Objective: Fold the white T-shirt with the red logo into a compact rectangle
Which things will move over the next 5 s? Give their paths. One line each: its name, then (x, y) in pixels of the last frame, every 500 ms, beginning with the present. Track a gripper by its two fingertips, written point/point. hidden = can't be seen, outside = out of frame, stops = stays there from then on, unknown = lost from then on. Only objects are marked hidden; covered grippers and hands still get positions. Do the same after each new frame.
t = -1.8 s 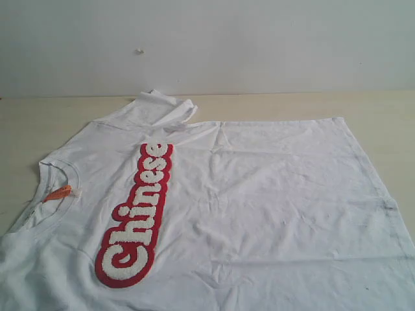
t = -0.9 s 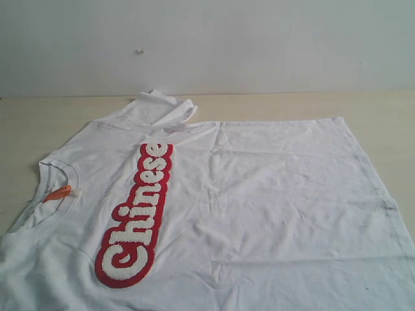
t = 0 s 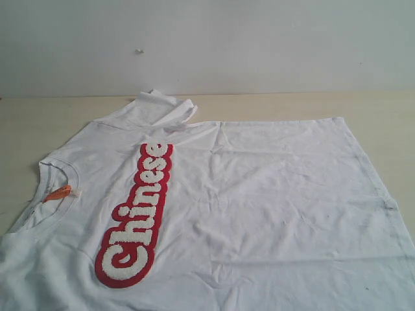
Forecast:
robot's left gripper: outside outside (11, 119)/(12, 120) (57, 206)/(58, 207) (51, 193)/(45, 226) (64, 155)/(54, 222) (55, 166)/(37, 233) (37, 157)/(14, 215) (49, 169)/(22, 220) (53, 180)/(27, 229) (52, 190)/(25, 238)
robot's right gripper: outside outside outside outside (413, 95)/(413, 95) (406, 101)/(407, 101) (404, 106)/(404, 106) (389, 122)/(389, 121) (392, 111)/(392, 111) stops

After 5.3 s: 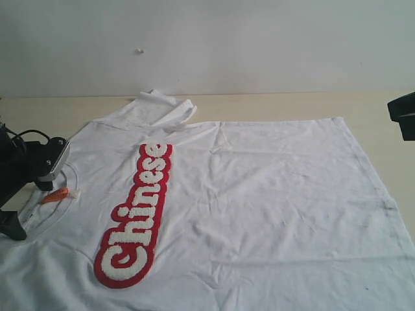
robot's right gripper: (392, 111)/(392, 111) (392, 111)/(392, 111) (386, 113)/(397, 109) (363, 119)/(412, 101) (363, 117)/outside (376, 151)/outside (376, 164)/(414, 100) (407, 183)/outside (364, 146)/(391, 92) (402, 193)/(388, 147) (395, 207)/(381, 162)

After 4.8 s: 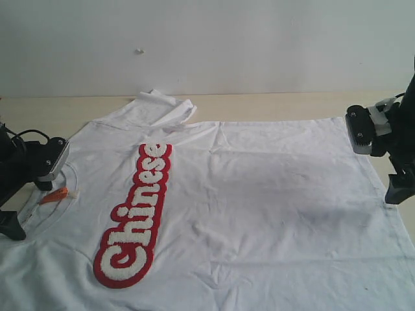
robot's right gripper: (391, 203)/(376, 158) (390, 213)/(378, 169) (384, 210)/(371, 166) (391, 216)/(375, 173) (382, 210)/(364, 165) (390, 219)/(371, 175) (387, 220)/(370, 177) stops

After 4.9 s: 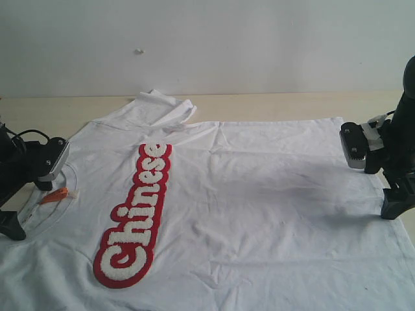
robot's left gripper: (47, 192)/(20, 240) (47, 192)/(20, 240) (47, 192)/(20, 240) (47, 192)/(20, 240) (47, 192)/(20, 240) (47, 192)/(20, 240) (47, 192)/(20, 240) (42, 199)/(26, 230) (35, 211)/(33, 214) stops
robot's right gripper: (385, 219)/(369, 175) (385, 218)/(371, 179) (378, 198)/(377, 195) (377, 198)/(376, 195) stops

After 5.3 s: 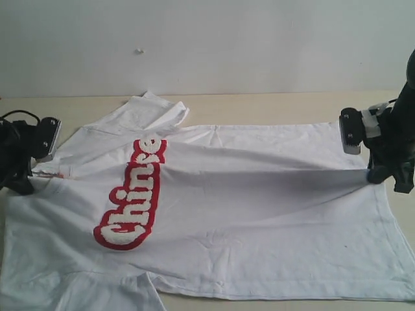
white T-shirt with red logo: (198, 209) (187, 165) (179, 129) (179, 119) (171, 107) (160, 142) (165, 170) (173, 171) (166, 176) (149, 189) (134, 207)
robot's left gripper: (29, 188)/(28, 191) outside outside outside outside outside outside/(7, 120) (36, 140)/(36, 140) (117, 195)/(117, 195) (95, 223)/(95, 224) (69, 243)/(70, 243)
robot's right gripper: (374, 181)/(373, 177) (393, 112)/(393, 108) (410, 67)/(412, 62) outside outside outside (353, 98)/(363, 96) (352, 103)/(352, 102) (335, 160)/(335, 160) (336, 148)/(336, 148) (346, 127)/(346, 127)

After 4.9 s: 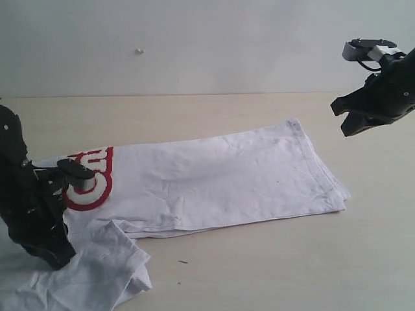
white T-shirt with red logo: (134, 207) (134, 207) (134, 204) (134, 203) (134, 203) (133, 200) (133, 200) (133, 200) (132, 196) (133, 193) (131, 191)
robot's left gripper: (63, 267)/(63, 268) (88, 175)/(88, 175) (117, 143)/(118, 143) (140, 164)/(140, 165) (120, 148)/(120, 148) (110, 156)/(111, 157) (87, 175)/(87, 175) (66, 170)/(67, 170) (70, 174)/(71, 174) (67, 158)/(67, 158) (39, 158)/(40, 158)
robot's right gripper: (343, 132)/(343, 132) (346, 116)/(346, 116) (347, 112)/(347, 112) (347, 112)/(347, 112) (343, 110)/(344, 110) (343, 109)/(344, 109) (343, 110)/(343, 110) (302, 123)/(302, 123) (270, 147)/(270, 147) (257, 141)/(257, 141) (285, 136)/(286, 136)

